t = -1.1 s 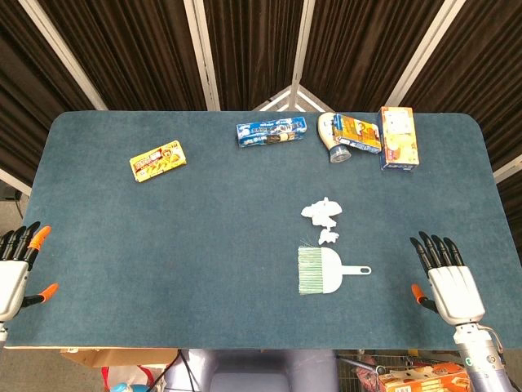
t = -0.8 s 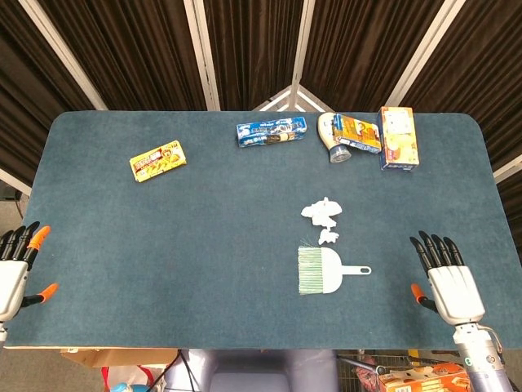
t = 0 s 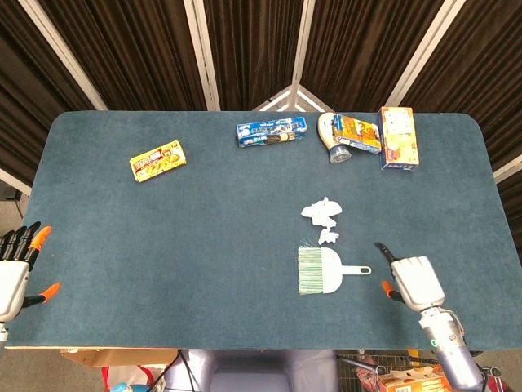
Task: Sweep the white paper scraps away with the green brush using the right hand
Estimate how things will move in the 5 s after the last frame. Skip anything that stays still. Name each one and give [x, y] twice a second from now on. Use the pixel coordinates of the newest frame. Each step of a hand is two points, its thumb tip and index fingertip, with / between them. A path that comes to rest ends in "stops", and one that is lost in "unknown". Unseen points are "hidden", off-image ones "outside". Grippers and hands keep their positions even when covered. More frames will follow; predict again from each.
green hand brush: [329, 270] [329, 270] [329, 270] [329, 270] [329, 271] [331, 266] [333, 253] [326, 235] [316, 228] [341, 218] [389, 194]
crumpled white paper ball: [329, 207] [329, 207] [329, 207] [329, 207] [329, 207] [329, 207] [329, 207] [329, 207] [329, 207] hidden [360, 184]
long white paper scrap: [318, 216] [318, 216] [318, 216] [318, 216] [318, 216] [318, 216] [318, 216] [318, 216] [319, 215] hidden [341, 212]
small white paper scrap: [328, 236] [328, 236] [328, 236] [328, 236] [328, 236] [328, 236] hidden hidden [328, 236] hidden [365, 223]
right robot hand: [383, 282]/[376, 243] [367, 283]/[363, 265] [365, 277]/[362, 259] [360, 276]/[358, 261] [355, 276]/[354, 262] [356, 271]/[355, 257] [360, 258]/[358, 243] [353, 240]/[352, 225] [340, 234]/[335, 218] [363, 220]/[359, 204] [413, 198]/[409, 183]

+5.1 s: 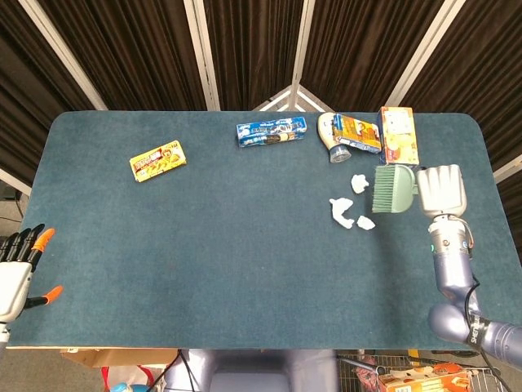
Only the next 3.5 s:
green hand brush: [400, 189] [344, 211] [347, 218] [407, 189] [382, 205] [333, 250] [308, 261] [311, 261]
crumpled white paper ball: [360, 184] [345, 185] stops
long white paper scrap: [341, 212] hidden hidden [373, 193] hidden [374, 197] stops
small white paper scrap: [365, 223] [365, 223] [365, 223] [383, 215] hidden [378, 217] stops
right robot hand: [423, 194]/[419, 178] [366, 212]/[362, 195] [367, 219]/[364, 203] [426, 194]/[423, 178] [410, 214]/[409, 196] [362, 256]/[362, 239] [348, 264]/[344, 239] [371, 258]/[360, 220]

